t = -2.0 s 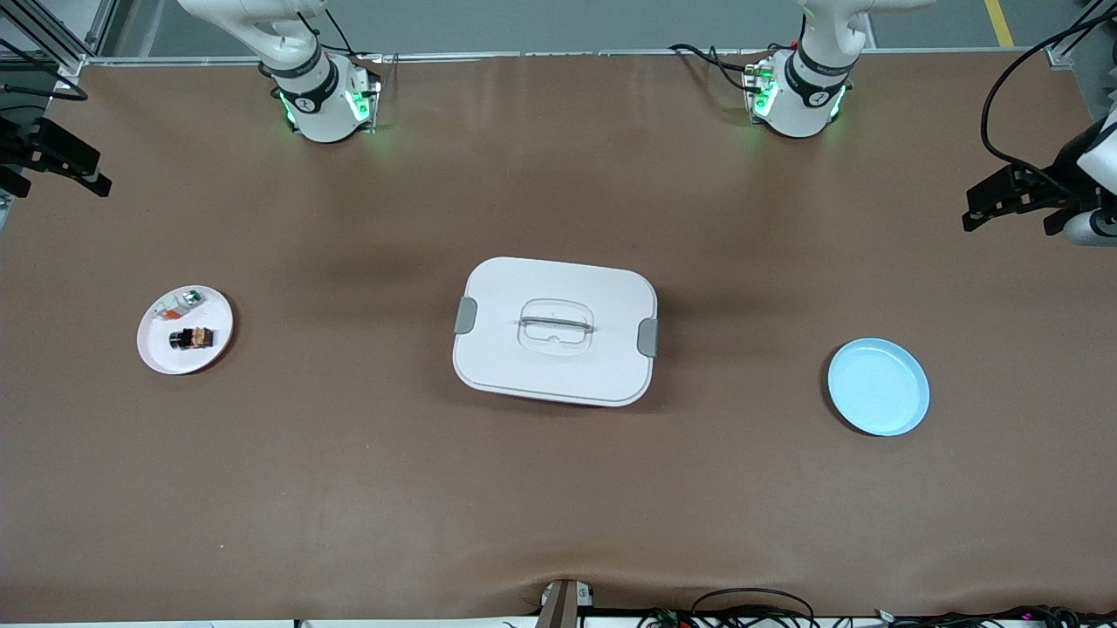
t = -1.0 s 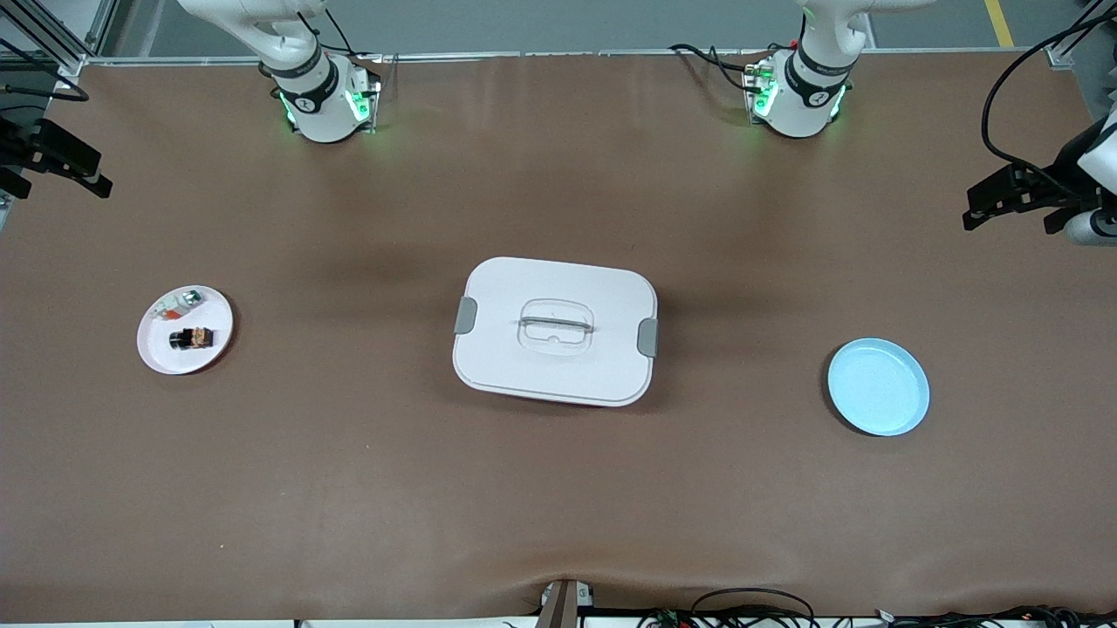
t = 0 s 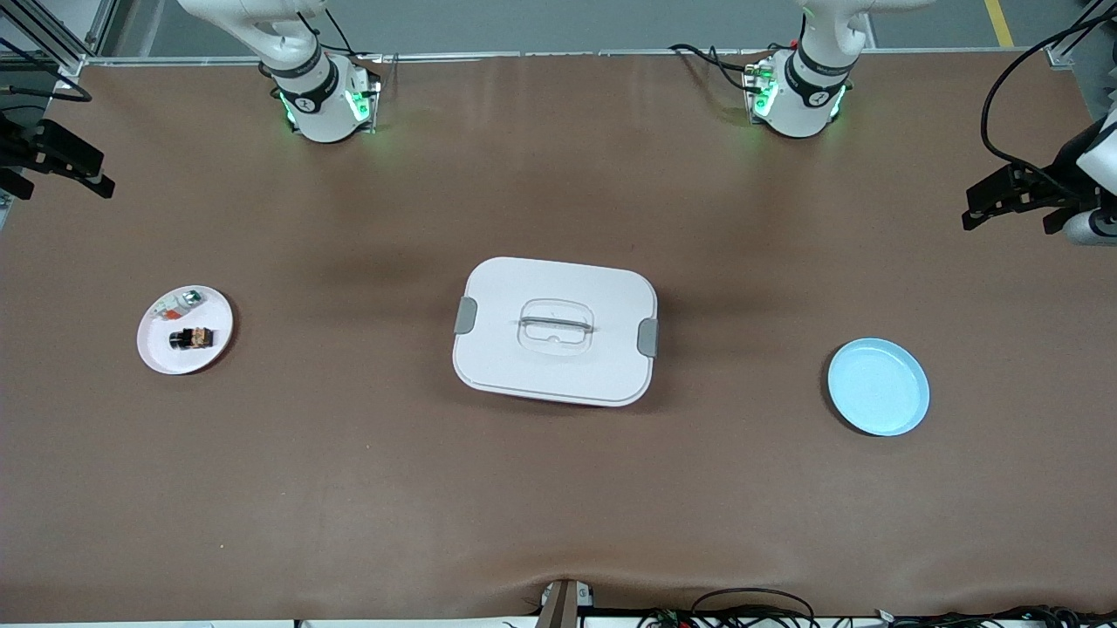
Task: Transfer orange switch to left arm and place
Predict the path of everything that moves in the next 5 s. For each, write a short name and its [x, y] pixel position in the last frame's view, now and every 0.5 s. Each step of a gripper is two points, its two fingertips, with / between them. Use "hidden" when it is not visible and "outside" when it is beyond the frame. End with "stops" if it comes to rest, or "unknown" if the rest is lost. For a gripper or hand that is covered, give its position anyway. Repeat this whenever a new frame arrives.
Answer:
robot's right gripper: [34, 193]/[109, 192] [33, 193]/[108, 192] [32, 193]/[106, 192] [32, 195]/[106, 195] [33, 219]/[103, 222] [46, 251]/[110, 256] [73, 283]/[130, 286] [109, 323]/[161, 322] [154, 338]/[200, 335] [162, 347]/[209, 342] [153, 344]/[200, 338]

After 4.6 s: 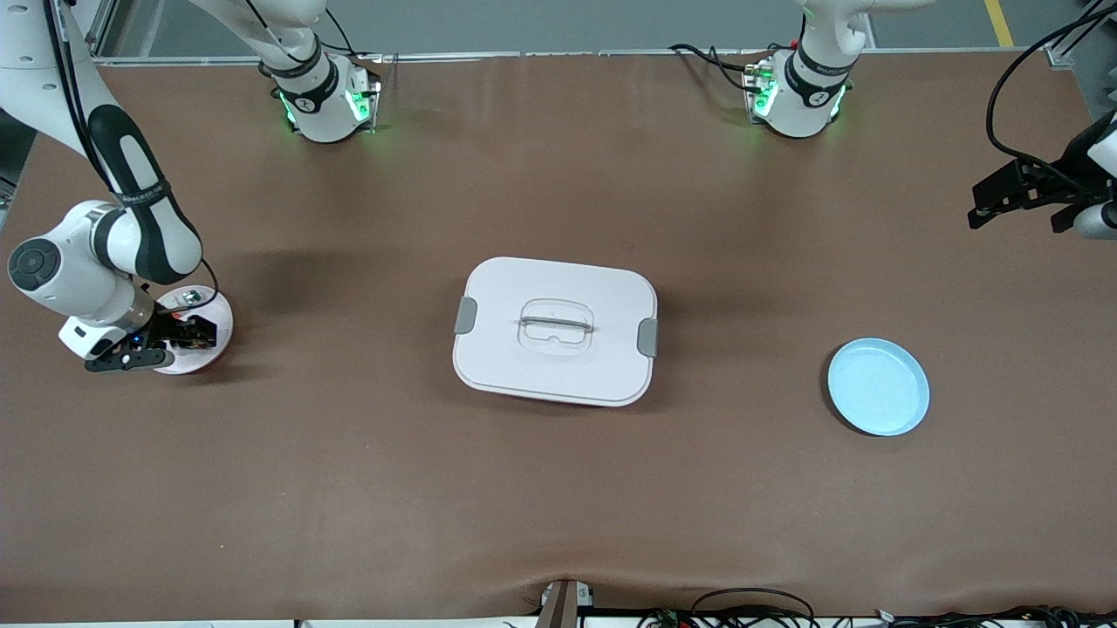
orange and black switch: [192, 338] [192, 338] [192, 338] [192, 338] [192, 338] [192, 338] [194, 338] [196, 331] [228, 320] [328, 310] [428, 305]
robot's left gripper: [974, 222]/[1049, 226] [973, 222]/[1049, 226] [973, 222]/[1049, 226] [973, 222]/[1049, 226] [976, 221]/[1053, 225] [976, 221]/[1053, 225] [976, 221]/[1053, 225] [976, 221]/[1053, 225] [950, 212]/[1017, 224] [895, 203]/[936, 229] [855, 229]/[887, 257]
robot's right gripper: [162, 348]/[209, 342] [152, 344]/[199, 337] [152, 342]/[198, 335] [149, 340]/[194, 333] [162, 337]/[206, 330] [163, 339]/[207, 332] [172, 340]/[205, 335] [170, 335]/[202, 332] [206, 309]/[241, 315] [315, 294]/[345, 311] [426, 283]/[451, 313]

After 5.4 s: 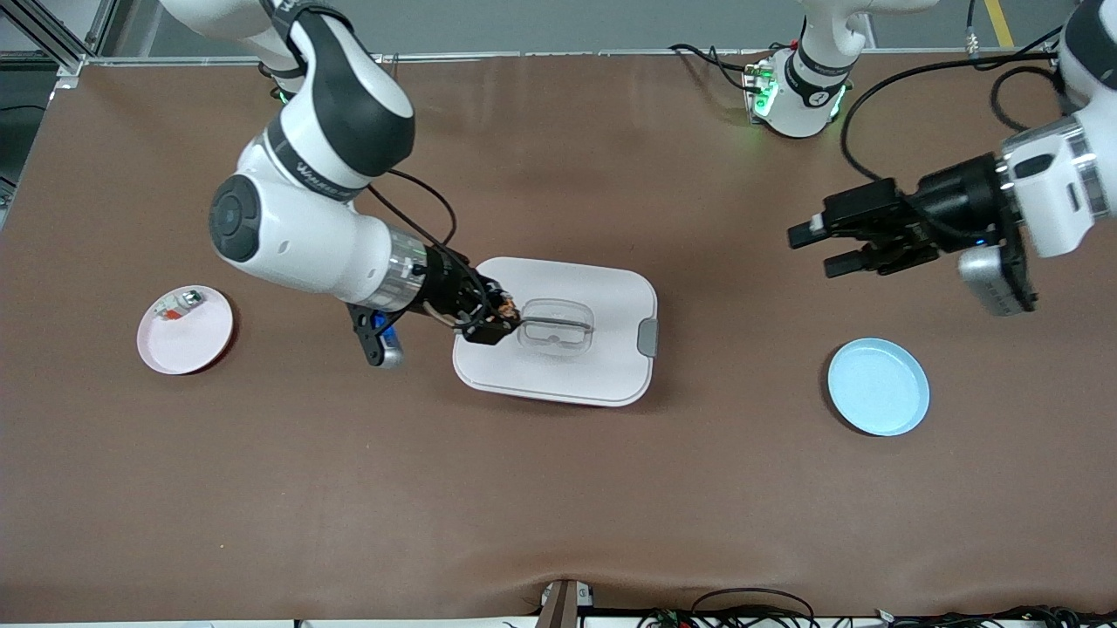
orange and black switch: [497, 312] [538, 314] [579, 315] [616, 319] [625, 324] [627, 324] [625, 323] [627, 323] [645, 324] [744, 308] [887, 281]
robot's left gripper: [788, 241]/[822, 268] [698, 272]/[737, 297] [658, 309]/[695, 328] [628, 307]/[667, 327] [612, 313]/[652, 334] [615, 318]/[652, 339] [615, 325]/[630, 334] [616, 327]/[630, 336] [628, 329]/[643, 338] [737, 311]/[754, 321] [886, 289]/[908, 295]
robot's right gripper: [496, 289]/[516, 325] [561, 283]/[576, 324] [601, 285]/[609, 327] [620, 296]/[623, 341] [630, 301]/[632, 347] [632, 302]/[633, 347] [632, 303]/[633, 349] [629, 299]/[631, 352] [562, 306]/[571, 368] [475, 305]/[507, 354] [341, 284]/[390, 318]

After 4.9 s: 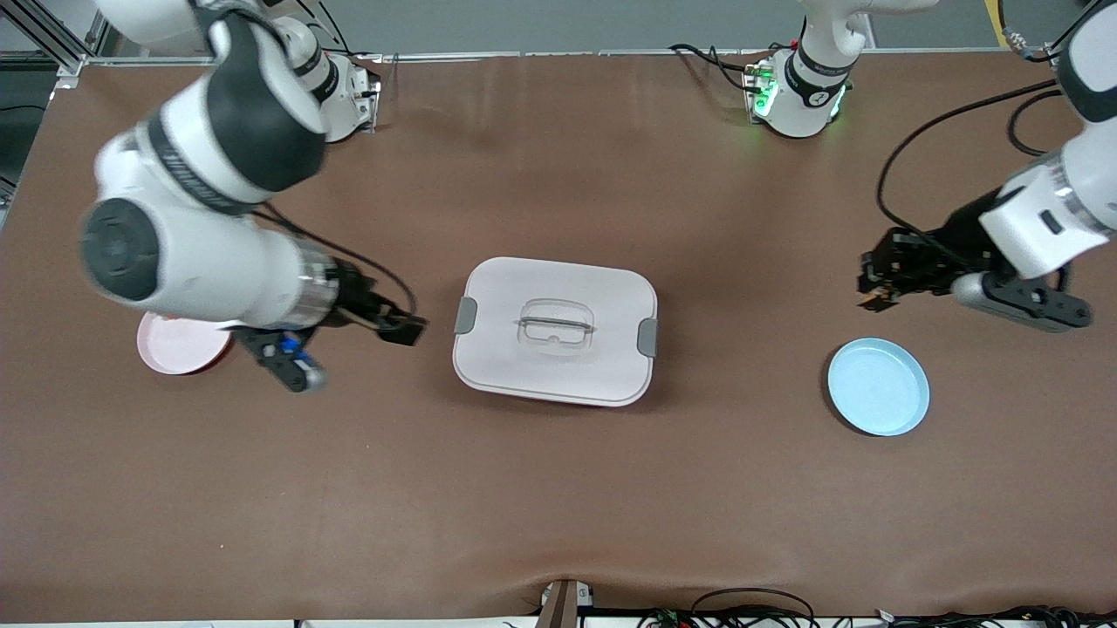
orange and black switch: [873, 283] [976, 274] [995, 274] [992, 297] [959, 328] [922, 354] [897, 376] [886, 377] [876, 379] stops
robot's left gripper: [866, 286]/[887, 293] [963, 278]/[988, 280] [1001, 289]/[1018, 274] [1013, 316]/[1017, 295] [969, 347]/[968, 327] [933, 370]/[931, 352] [901, 389]/[898, 372] [883, 391]/[881, 374] stops
robot's right gripper: [369, 286]/[416, 323] [209, 275]/[269, 295] [166, 269]/[232, 282] [156, 271]/[222, 279] [156, 272]/[222, 277] [151, 272]/[218, 276] [133, 274]/[200, 279] [114, 279]/[183, 287] [65, 261]/[133, 269] [41, 243]/[109, 250] [27, 229]/[96, 237]

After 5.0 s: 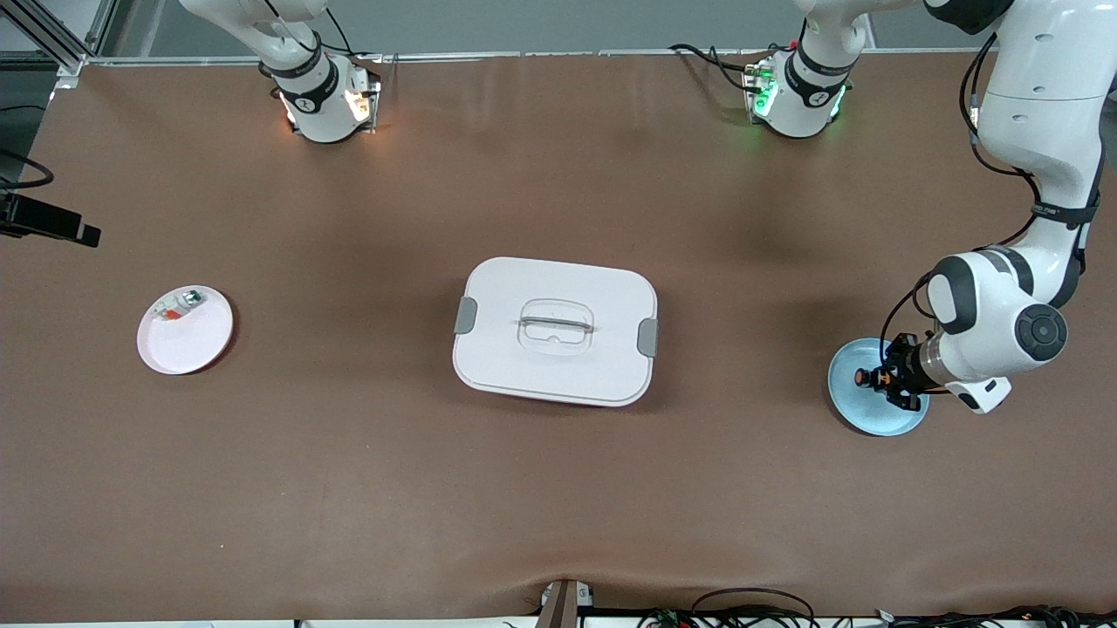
robot's left gripper: [880, 389]/[880, 372] [880, 389]/[880, 372] [885, 401]/[883, 363] [889, 405]/[888, 360] [878, 403]/[890, 361] [844, 389]/[879, 367] [828, 385]/[868, 376] [840, 382]/[883, 373] [891, 374]/[942, 367] [936, 336]/[993, 329] [950, 283]/[1012, 279]
robot's right gripper: [27, 229]/[96, 237] [34, 211]/[102, 219] [47, 198]/[119, 205] [46, 196]/[118, 204] [59, 199]/[129, 205] [58, 197]/[128, 203] [59, 197]/[129, 204] [63, 189]/[132, 196] [70, 186]/[138, 192] [68, 184]/[136, 190] [60, 191]/[130, 197]

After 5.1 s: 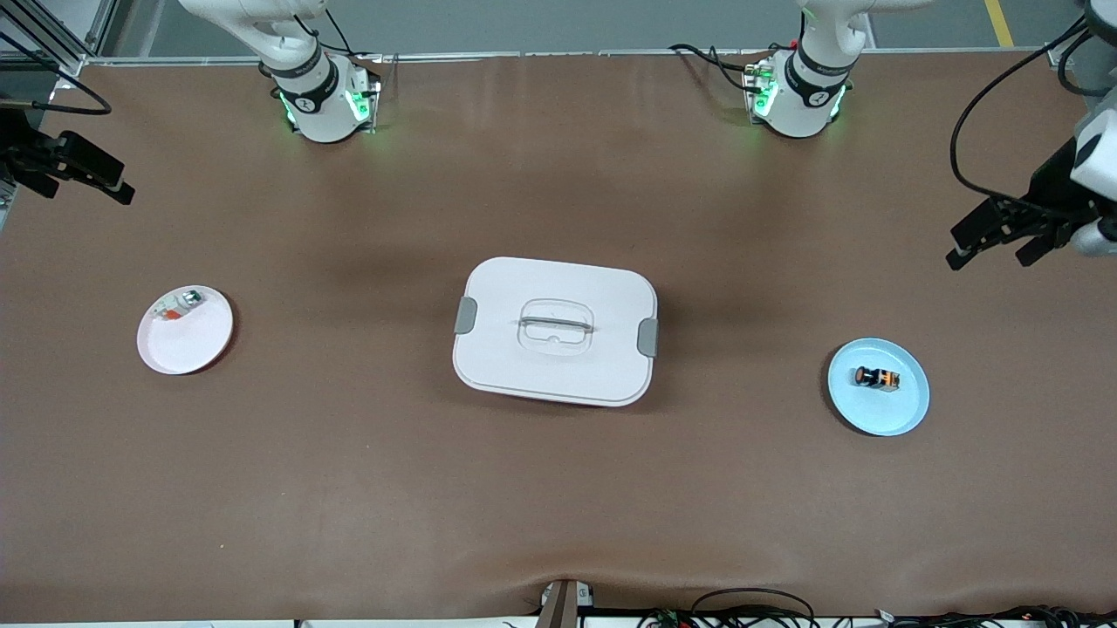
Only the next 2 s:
robot's left gripper: [953, 266]/[1017, 262] [975, 220]/[1044, 218] [982, 224]/[1053, 221] [980, 221]/[1051, 218] [970, 221]/[1039, 218]

